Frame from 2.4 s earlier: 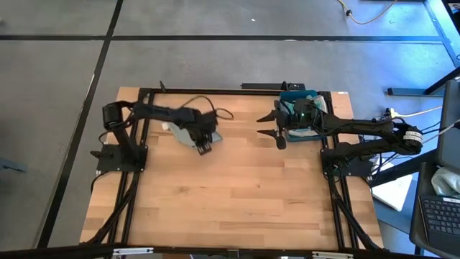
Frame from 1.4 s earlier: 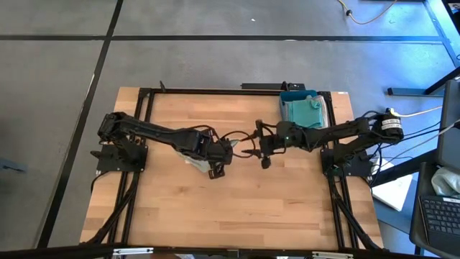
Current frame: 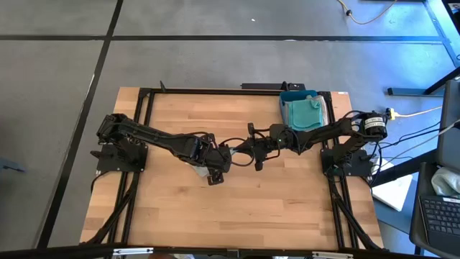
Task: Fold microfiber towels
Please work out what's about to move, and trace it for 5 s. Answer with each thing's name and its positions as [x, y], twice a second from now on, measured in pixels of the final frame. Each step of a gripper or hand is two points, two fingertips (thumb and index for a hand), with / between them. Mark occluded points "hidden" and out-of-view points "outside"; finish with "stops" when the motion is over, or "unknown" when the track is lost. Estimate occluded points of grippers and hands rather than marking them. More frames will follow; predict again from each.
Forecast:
light blue microfiber towel: [209, 159] [210, 155] [211, 149] [216, 141] [223, 136] [218, 145] [213, 145] stops
robot's left gripper: [221, 160]/[221, 160] [202, 153]/[203, 155] [194, 145]/[195, 148] [205, 154]/[207, 159] [206, 159]/[208, 164] [215, 168]/[216, 173] [206, 160]/[207, 165] [203, 151]/[206, 155] [208, 149]/[213, 155] [208, 139]/[214, 145] [213, 132]/[220, 138]
robot's right gripper: [233, 151]/[233, 150] [229, 144]/[229, 144] [221, 128]/[221, 128] [221, 118]/[221, 118] [223, 108]/[223, 108] [210, 117]/[210, 117] stops

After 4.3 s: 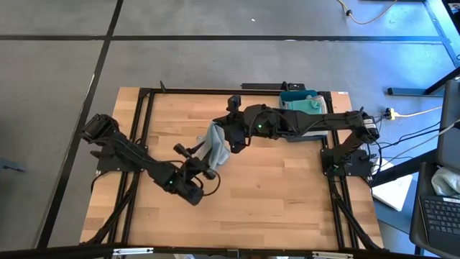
light blue microfiber towel: [213, 146] [214, 145] [214, 144] [214, 143] [214, 143] [215, 143] [215, 143] [214, 144] [216, 143] [223, 141] [223, 142]
robot's left gripper: [205, 142]/[212, 148] [212, 136]/[218, 141] [213, 128]/[219, 134] [210, 135]/[216, 141] [207, 138]/[213, 143] [222, 145]/[227, 152] [209, 141]/[214, 146] [217, 174]/[219, 181] [236, 190]/[237, 198] [249, 167]/[253, 173] [240, 136]/[245, 140]
robot's right gripper: [214, 122]/[214, 121] [213, 119]/[213, 119] [213, 121]/[213, 120] [216, 115]/[216, 114] [216, 115]/[216, 114] [215, 116]/[215, 116] [215, 116]/[215, 115] [216, 114]/[216, 114] [216, 114]/[216, 114] [225, 115]/[225, 115] [227, 121]/[227, 120]

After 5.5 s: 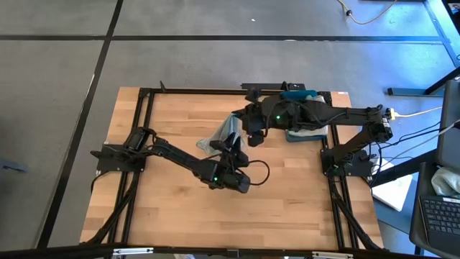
light blue microfiber towel: [225, 140] [235, 136] [248, 140] [248, 147] stops
robot's left gripper: [236, 133]/[240, 136] [229, 134]/[233, 138] [228, 133]/[231, 137] [228, 137]/[230, 141] [235, 149]/[237, 154] [242, 152]/[241, 158] [245, 149]/[244, 155] [245, 150]/[244, 157] [244, 149]/[243, 155] [242, 137]/[241, 142] [242, 136]/[241, 141]
robot's right gripper: [232, 114]/[232, 114] [259, 116]/[259, 115] [275, 135]/[275, 134] [278, 158]/[278, 157] [271, 165]/[271, 165] [276, 166]/[275, 166] [270, 167]/[270, 166] stops

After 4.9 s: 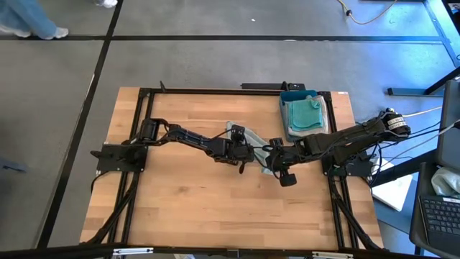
light blue microfiber towel: [249, 147] [249, 147] [249, 147] [249, 147] [249, 147] [245, 142] [236, 131] [235, 117] [235, 124] [235, 147] [234, 170]
passerby's hand: outside outside outside outside outside outside [272, 9]/[277, 14] [242, 35]/[246, 39] [192, 66]/[196, 71] [140, 93]/[144, 99] [88, 121]/[92, 127]
robot's left gripper: [242, 136]/[241, 142] [243, 133]/[242, 138] [242, 132]/[242, 137] [242, 136]/[242, 137] [237, 133]/[237, 133] [222, 135]/[222, 135] [209, 125]/[209, 125] [193, 100]/[193, 100] [187, 99]/[187, 99] [196, 120]/[196, 120] [191, 160]/[191, 160]
robot's right gripper: [269, 167]/[269, 166] [269, 167]/[269, 166] [269, 167]/[269, 166] [269, 167]/[269, 166] [269, 167]/[269, 166] [265, 152]/[265, 151] [261, 123]/[261, 122] [265, 87]/[265, 87] [267, 79]/[268, 79] [265, 107]/[265, 106] [279, 148]/[279, 148]

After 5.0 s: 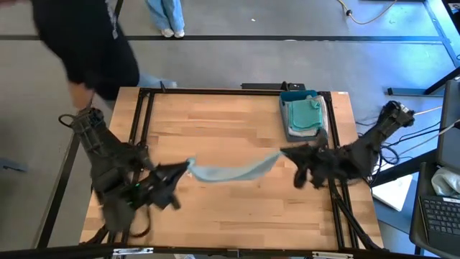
light blue microfiber towel: [234, 170] [250, 186] [256, 194] [249, 193] [242, 191] [267, 225] [285, 213] [256, 210] [263, 217] [268, 223] [268, 223]
passerby's hand: [88, 121]/[92, 127] [53, 181]/[61, 186] [32, 217]/[43, 222] outside outside outside outside outside outside outside outside
robot's left gripper: [191, 160]/[191, 160] [192, 197]/[192, 197] [221, 192]/[221, 192] [197, 144]/[197, 144] [194, 197]/[194, 197] [180, 216]/[180, 216] [214, 173]/[214, 175] [251, 184]/[249, 194] [265, 191]/[260, 201] [267, 190]/[263, 200] [269, 201]/[264, 212]
robot's right gripper: [279, 148]/[279, 148] [287, 173]/[288, 173] [274, 174]/[274, 174] [274, 122]/[274, 122] [287, 185]/[287, 185] [304, 211]/[304, 211] [279, 198]/[279, 198] [282, 217]/[282, 217] [281, 213]/[281, 213] [276, 207]/[276, 207] [274, 206]/[274, 206]

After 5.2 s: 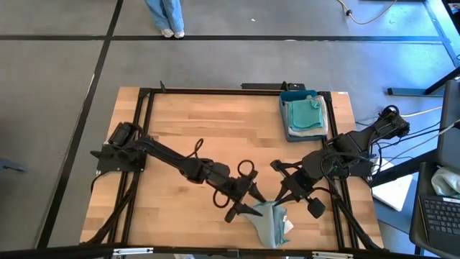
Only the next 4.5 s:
light blue microfiber towel: [268, 223] [266, 223] [264, 223] [264, 223] [262, 223] [254, 230] [248, 221] [241, 183] [238, 161] [239, 168]
robot's left gripper: [268, 205]/[262, 216] [258, 219]/[253, 228] [247, 226]/[243, 235] [244, 221]/[242, 229] [240, 231]/[240, 231] [220, 245]/[220, 245] [208, 212]/[208, 212] [201, 161]/[201, 161] [192, 146]/[192, 146] [205, 165]/[205, 165]
robot's right gripper: [275, 206]/[275, 206] [275, 206]/[275, 205] [275, 204]/[275, 204] [275, 204]/[275, 204] [275, 204]/[275, 204] [291, 225]/[291, 225] [275, 186]/[275, 186] [260, 147]/[260, 147] [255, 114]/[255, 113] [264, 130]/[264, 130]

